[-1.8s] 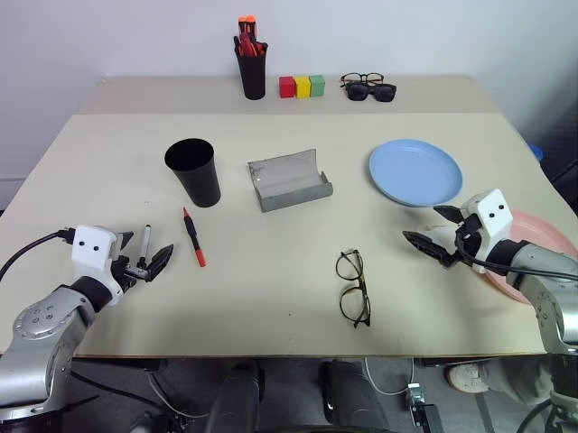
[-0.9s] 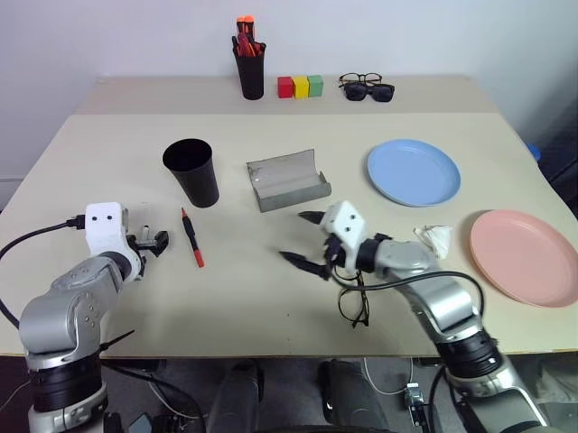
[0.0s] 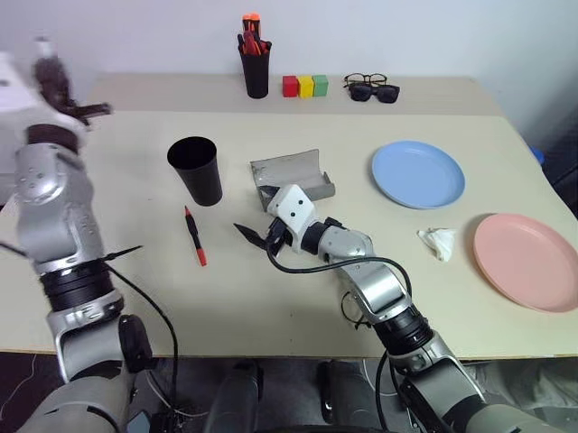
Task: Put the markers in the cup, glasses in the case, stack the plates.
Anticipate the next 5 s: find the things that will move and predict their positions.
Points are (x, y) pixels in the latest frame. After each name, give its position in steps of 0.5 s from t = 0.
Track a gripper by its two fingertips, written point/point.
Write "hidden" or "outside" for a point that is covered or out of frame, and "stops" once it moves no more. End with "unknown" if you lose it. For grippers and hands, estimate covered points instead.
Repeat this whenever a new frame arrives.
red and black marker: (193, 237) (193, 237) (193, 237) (193, 237) (123, 150) (109, 85) hidden hidden (201, 161) stops
grey glasses case: (289, 180) (289, 180) (289, 180) (289, 180) (289, 180) (289, 180) (289, 180) (289, 180) (290, 181) (287, 180) (294, 222)
left gripper: (42, 60)/(54, 56) (69, 116)/(93, 114) (96, 171)/(132, 173) (147, 209)/(190, 216) (97, 129)/(121, 133) (100, 69)/(108, 69) (146, 102)/(176, 101) (200, 119)/(239, 135) (260, 161)/(286, 184) (287, 198)/(294, 205) (288, 231)/(288, 254)
right gripper: (233, 224)/(258, 188) (238, 224)/(262, 187) (243, 224)/(267, 187) (243, 226)/(266, 189) (241, 223)/(266, 186) (237, 196)/(267, 160) (242, 168)/(277, 137) (279, 189)/(308, 156) (315, 214)/(342, 179) (331, 230)/(359, 198) (366, 262)/(394, 238)

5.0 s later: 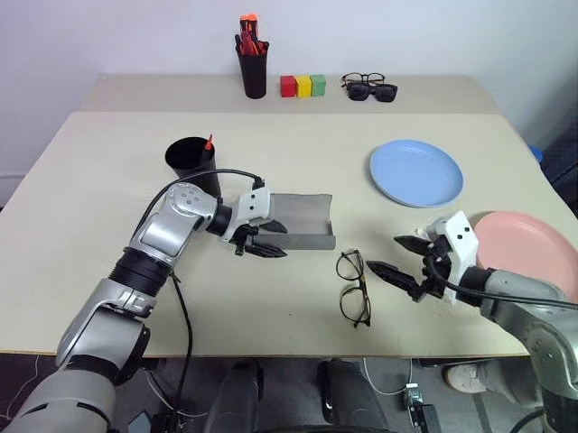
grey glasses case: (294, 222) (292, 221) (292, 221) (292, 221) (292, 221) (292, 221) (292, 221) (288, 228) (289, 234) stops
tortoiseshell round glasses: (354, 288) (354, 288) (363, 282) (339, 246) (286, 216) (297, 228) (292, 230) (290, 231) hidden hidden hidden
blue plate: (415, 172) (415, 172) (415, 172) (415, 172) (415, 172) (415, 172) (415, 172) (415, 172) (415, 172) (421, 169) (506, 193)
left gripper: (288, 231)/(288, 254) (278, 237)/(282, 263) (264, 238)/(274, 264) (234, 235)/(249, 256) (203, 234)/(222, 250) (239, 202)/(247, 208) (282, 177)/(285, 181) (286, 190)/(289, 195) (284, 227)/(287, 233) (271, 220)/(275, 225) (295, 206)/(299, 210)
right gripper: (366, 262)/(394, 238) (356, 277)/(376, 263) (362, 280)/(372, 274) (339, 243)/(342, 239) (284, 213)/(287, 208) (288, 226)/(298, 194) (314, 247)/(335, 212) (323, 247)/(347, 214) (354, 219)/(383, 196) (393, 196)/(404, 188) (474, 223)/(480, 217)

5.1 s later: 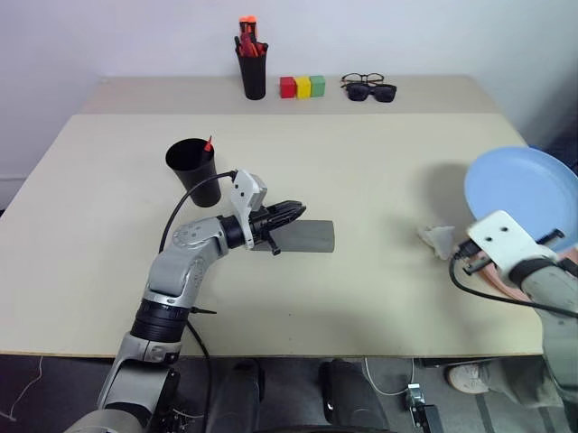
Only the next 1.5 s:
blue plate: (527, 199) (532, 250) (533, 261) (533, 261)
crumpled white tissue: (436, 241) (436, 241) (464, 232) hidden
left gripper: (302, 203)/(306, 207) (299, 204)/(303, 209) (297, 202)/(303, 206) (278, 187)/(284, 191)
right gripper: (492, 231)/(499, 225) (433, 246)/(454, 232) (459, 237)/(469, 229) (477, 231)/(500, 218)

